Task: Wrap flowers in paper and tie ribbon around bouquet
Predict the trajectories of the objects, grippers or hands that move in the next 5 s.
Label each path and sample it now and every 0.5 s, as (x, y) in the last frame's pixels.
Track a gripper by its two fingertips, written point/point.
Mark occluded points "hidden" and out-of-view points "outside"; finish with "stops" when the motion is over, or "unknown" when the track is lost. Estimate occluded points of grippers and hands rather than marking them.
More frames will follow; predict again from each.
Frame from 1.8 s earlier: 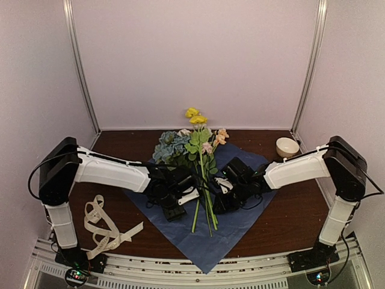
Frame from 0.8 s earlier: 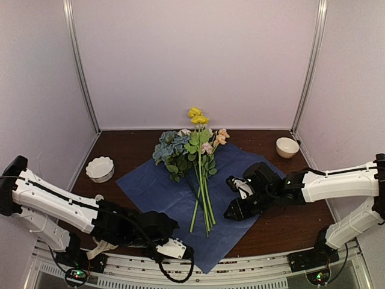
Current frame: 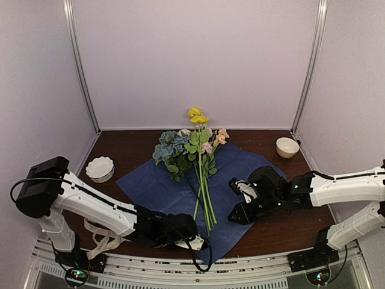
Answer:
blue wrapping paper: (202, 196) (203, 190) (203, 188) (203, 188) (202, 190) (202, 186) stops
left gripper: (190, 247)/(184, 250) (182, 235)/(175, 237) (182, 228)/(177, 231) (182, 228)/(178, 231) (186, 206)/(185, 222) (180, 206)/(170, 211) (176, 207)/(161, 211) (176, 214)/(166, 217) (179, 222)/(176, 224) stops
right gripper: (228, 218)/(232, 222) (236, 196)/(229, 209) (224, 238)/(219, 243) (223, 233)/(220, 237) (223, 231)/(222, 234) (219, 215)/(220, 218) (218, 207)/(220, 210) (218, 203)/(220, 206) (223, 201)/(226, 205) (231, 206)/(234, 209) (235, 219)/(238, 222)

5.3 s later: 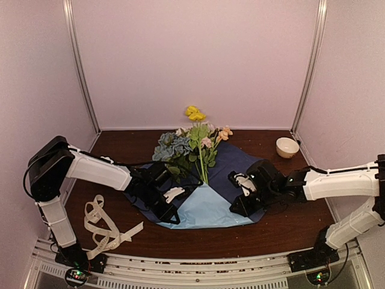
left gripper: (180, 222)/(177, 224) (180, 222)/(177, 225) (176, 223)/(173, 226) (173, 225)/(170, 227) (172, 225)/(169, 227) (168, 220)/(165, 223) (159, 213)/(157, 217) (141, 196)/(136, 205) (149, 197)/(135, 206) (150, 198)/(138, 206) (154, 198)/(146, 204)
right gripper: (230, 208)/(232, 211) (209, 214)/(211, 218) (213, 223)/(215, 226) (227, 221)/(229, 224) (239, 217)/(242, 220) (214, 216)/(217, 219) (191, 216)/(194, 219) stops

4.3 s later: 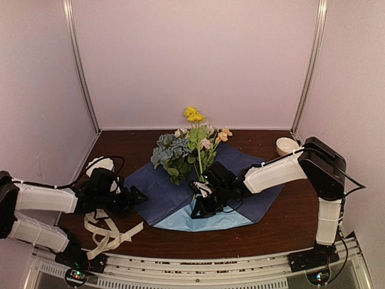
blue wrapping paper: (203, 187) (204, 187) (204, 187) (205, 187) (209, 186) (213, 186) (217, 186) (219, 186) (220, 185) stops
bunch of artificial flowers: (192, 157) (192, 157) (192, 157) (192, 157) (194, 156) (195, 156) (196, 155) (199, 155) (200, 154) stops
left gripper: (148, 198)/(135, 207) (152, 198)/(142, 205) (156, 198)/(150, 203) (161, 198)/(157, 201) (166, 191)/(163, 194) (171, 184)/(169, 186) (178, 177)/(175, 180) (193, 175)/(190, 178) (196, 174)/(193, 177) (206, 178)/(203, 181) (206, 177)/(203, 181)
right gripper: (191, 216)/(194, 219) (191, 215)/(194, 218) (191, 215)/(193, 218) (191, 215)/(193, 218) (191, 215)/(193, 218) (191, 215)/(194, 218) (192, 214)/(194, 218) (197, 209)/(200, 213) (208, 209)/(210, 212) (207, 208)/(209, 211) (205, 205)/(208, 208)

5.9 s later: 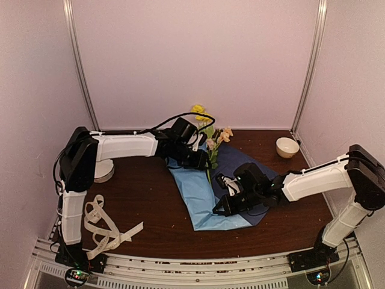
left gripper: (211, 166)/(208, 169) (192, 163)/(189, 166) (171, 161)/(167, 164) (174, 155)/(170, 157) (178, 154)/(174, 156) (183, 153)/(179, 155) (180, 155)/(176, 158) (177, 157)/(174, 160) (174, 159)/(171, 162) (178, 162)/(176, 165) (176, 160)/(173, 162)
right gripper: (212, 210)/(215, 213) (215, 211)/(218, 214) (218, 213)/(221, 216) (218, 212)/(221, 215) (218, 212)/(220, 215) (218, 211)/(220, 215) (220, 214)/(222, 217) (222, 216)/(224, 220) (224, 219)/(227, 222) (225, 219)/(227, 222) (226, 216)/(228, 219)

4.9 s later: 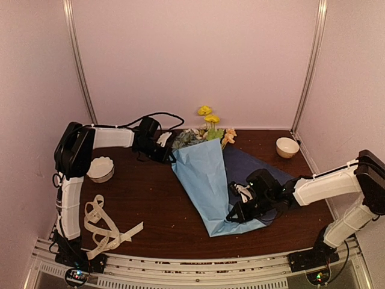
bunch of artificial flowers: (207, 155) (204, 155) (199, 155) stops
left gripper: (176, 160)/(174, 163) (171, 158)/(168, 160) (160, 153)/(155, 160) (191, 186)/(187, 193) (217, 215)/(214, 222) (218, 221)/(215, 226) (218, 225)/(215, 228) (219, 225)/(217, 228) (221, 223)/(219, 225) (220, 219)/(218, 222) (220, 218)/(218, 220)
right gripper: (226, 217)/(229, 221) (225, 215)/(228, 218) (226, 219)/(228, 222) (226, 217)/(228, 220) (226, 214)/(228, 217) (226, 212)/(228, 215) (227, 213)/(229, 216) (230, 215)/(233, 218) (235, 211)/(237, 214) (231, 212)/(234, 215) (223, 214)/(225, 217)

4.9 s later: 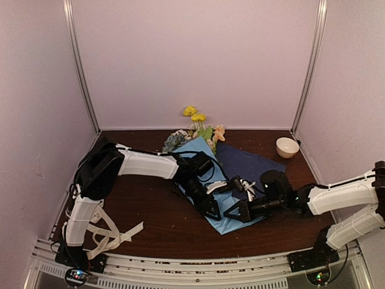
blue wrapping paper: (224, 181) (224, 181) (224, 181) (224, 181) (224, 181) (224, 181) (224, 179) (218, 180) (212, 181) (207, 182) (203, 181)
left gripper: (220, 218)/(218, 220) (220, 217)/(217, 219) (220, 217)/(217, 219) (220, 217)/(217, 219) (220, 217)/(217, 219) (219, 215)/(217, 218) (217, 200)/(214, 203) (213, 188)/(210, 191) (209, 177)/(206, 180) (206, 166)/(202, 169) (205, 160)/(202, 163)
right gripper: (223, 213)/(226, 216) (227, 215)/(230, 218) (234, 212)/(237, 216) (238, 203)/(241, 207) (265, 187)/(269, 196) (263, 192)/(267, 196) (262, 192)/(266, 196) (246, 199)/(250, 204) (230, 206)/(235, 211) (215, 212)/(221, 218) (214, 200)/(221, 208)

